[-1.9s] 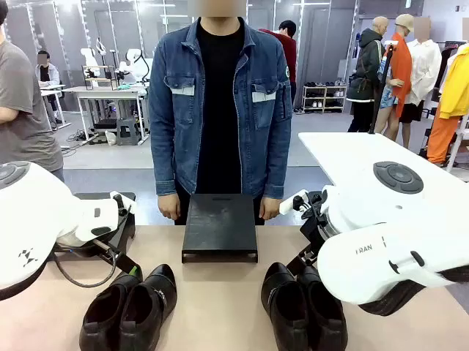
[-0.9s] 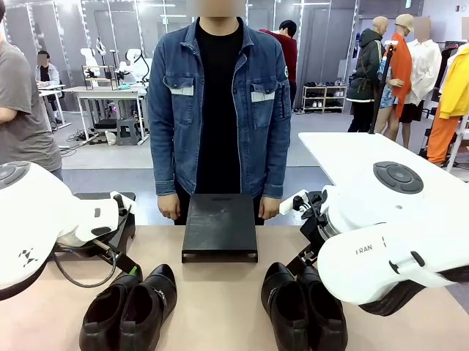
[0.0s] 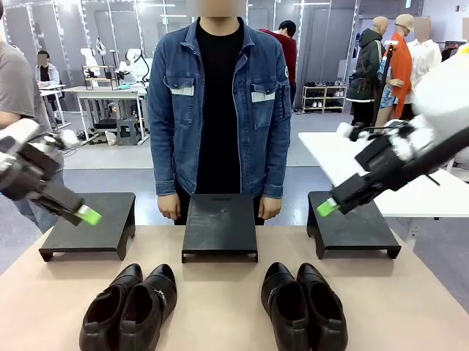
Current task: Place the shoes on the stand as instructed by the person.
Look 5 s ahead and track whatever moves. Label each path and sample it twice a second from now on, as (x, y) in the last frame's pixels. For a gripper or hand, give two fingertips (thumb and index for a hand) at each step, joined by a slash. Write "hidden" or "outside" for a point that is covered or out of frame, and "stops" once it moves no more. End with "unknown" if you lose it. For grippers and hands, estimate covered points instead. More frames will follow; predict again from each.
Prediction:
hand on the left: (179, 215)/(175, 219) (180, 215)/(177, 219) (183, 214)/(179, 218) (185, 207)/(180, 211) (165, 144)/(161, 144) (176, 121)/(172, 128) (198, 168)/(194, 184) (201, 169)/(198, 187) (208, 166)/(201, 185) (214, 164)/(205, 182) (217, 163)/(208, 181)
hand on the right: (259, 216)/(264, 219) (260, 216)/(265, 219) (263, 216)/(267, 219) (270, 217)/(275, 220) (269, 216)/(274, 219) (256, 211)/(261, 214) (255, 208)/(260, 210) (255, 210)/(260, 213) (264, 213)/(269, 216) (276, 215)/(281, 218) (278, 217)/(283, 221)
robot's left gripper: (98, 222)/(84, 221) outside/(8, 221) outside outside outside outside outside outside outside outside (23, 207)/outside
robot's right gripper: (339, 212)/(320, 212) (409, 215)/(414, 197) outside outside stops

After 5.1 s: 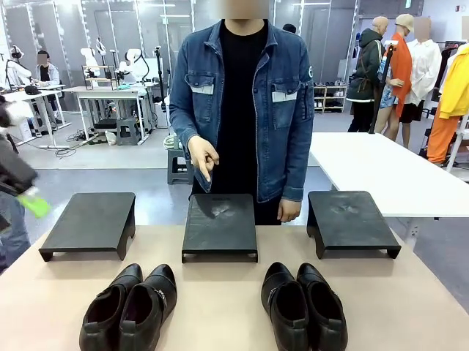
pair of black leather shoes: (128, 310) (128, 310) (128, 310) (128, 310) (128, 310) (128, 310) (128, 310) (124, 309) (121, 292) (122, 254) (121, 258)
robot's left gripper: (42, 214)/(7, 227) (103, 257)/(58, 264) (120, 289)/(75, 297) (135, 297)/(92, 305) (138, 305)/(97, 311) (131, 310)/(117, 312) (123, 314)/(123, 314) (125, 314)/(122, 314) (117, 288)/(114, 288) (120, 252)/(117, 252) (120, 255)/(116, 255)

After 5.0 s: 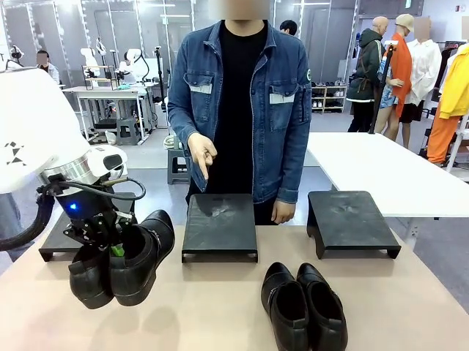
pair of black leather shoes: (121, 258) (138, 240) (172, 222) (206, 204) (214, 201) (217, 206) (218, 212) (217, 214) stops
hand on the left: (216, 154)/(207, 178) (217, 154)/(207, 178) outside outside outside outside outside outside (188, 202)/(184, 206) (188, 204)/(184, 209) (190, 208)/(185, 213)
robot's left gripper: (120, 255)/(116, 255) (135, 239)/(132, 240) (183, 202)/(180, 202) (205, 203)/(202, 203) (215, 203)/(213, 203) (217, 208)/(215, 207) (219, 213)/(217, 213) (225, 215)/(207, 213) (229, 210)/(204, 208) (226, 206)/(196, 204) (228, 208)/(198, 205)

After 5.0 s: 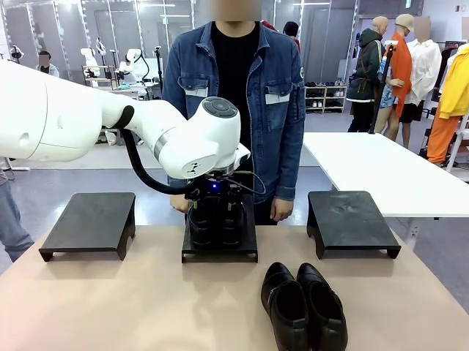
hand on the left: (190, 208)/(185, 213) (192, 207)/(187, 212) (194, 206)/(189, 211) (196, 205)/(191, 210) (199, 202)/(194, 205) (204, 197)/(199, 202) (187, 187)/(180, 192) (161, 178)/(145, 187) (141, 172)/(116, 184) (140, 174)/(115, 186) (140, 175)/(114, 188)
hand on the right: (271, 217)/(276, 221) (274, 218)/(278, 221) (277, 219)/(281, 222) (279, 219)/(284, 222) (282, 219)/(287, 222) (288, 219)/(292, 222) (278, 222)/(282, 225) (268, 219)/(273, 222) (261, 217)/(265, 220) stops
robot's left gripper: (228, 208)/(198, 205) (227, 204)/(197, 201) (198, 178)/(166, 182) (121, 187)/(102, 206) (10, 219)/(14, 249) outside stops

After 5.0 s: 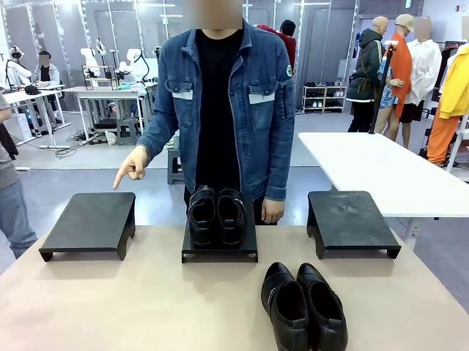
pair of black leather shoes: (304, 309) (304, 309) (304, 309) (304, 309) (304, 309) (304, 309) (304, 309) (304, 309) (304, 309) (303, 309) (271, 297)
hand on the left: (140, 175)/(114, 188) (149, 172)/(122, 183) (152, 169)/(125, 180) (152, 169)/(125, 179) (152, 169)/(125, 179) (151, 169)/(125, 179) (152, 170)/(125, 179) outside (152, 170)/(125, 179) stops
hand on the right: (262, 219)/(267, 222) (275, 222)/(280, 225) (281, 223)/(286, 227) (284, 221)/(288, 225) (285, 219)/(290, 223) outside outside outside outside outside outside
robot's left gripper: outside (20, 230)/(21, 257) (159, 206)/(130, 228) (247, 236)/(203, 245) (291, 261)/(245, 262) (322, 278)/(276, 279) (334, 289)/(290, 288) (329, 305)/(287, 303) (313, 312)/(300, 312) (307, 313)/(298, 313) (302, 306)/(298, 306)

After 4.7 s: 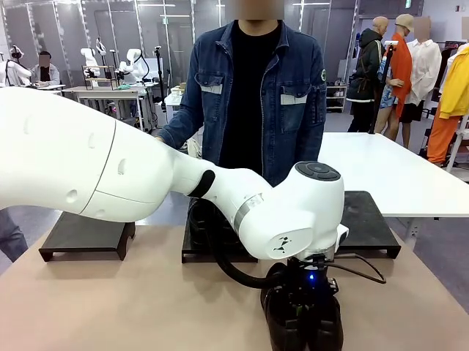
pair of black leather shoes: (302, 310) (251, 288) (200, 267) (149, 245) (92, 231) (68, 220) (80, 207) (85, 203) (88, 205) (90, 211) (89, 212)
hand on the left: (152, 170)/(125, 179) (152, 169)/(125, 179) (152, 169)/(125, 179) (152, 169)/(125, 179) (152, 167)/(125, 179) (151, 166)/(125, 177) (152, 163)/(127, 172) (152, 160)/(125, 168) (148, 156)/(119, 165) stops
robot's left gripper: (304, 313)/(301, 313) (294, 291)/(291, 291) (252, 256)/(249, 256) (156, 239)/(153, 239) (73, 227)/(70, 227) (61, 217)/(59, 217) (76, 203)/(73, 203) (82, 204)/(80, 204) (83, 206)/(81, 206) (85, 210)/(83, 210) (85, 213)/(83, 213)

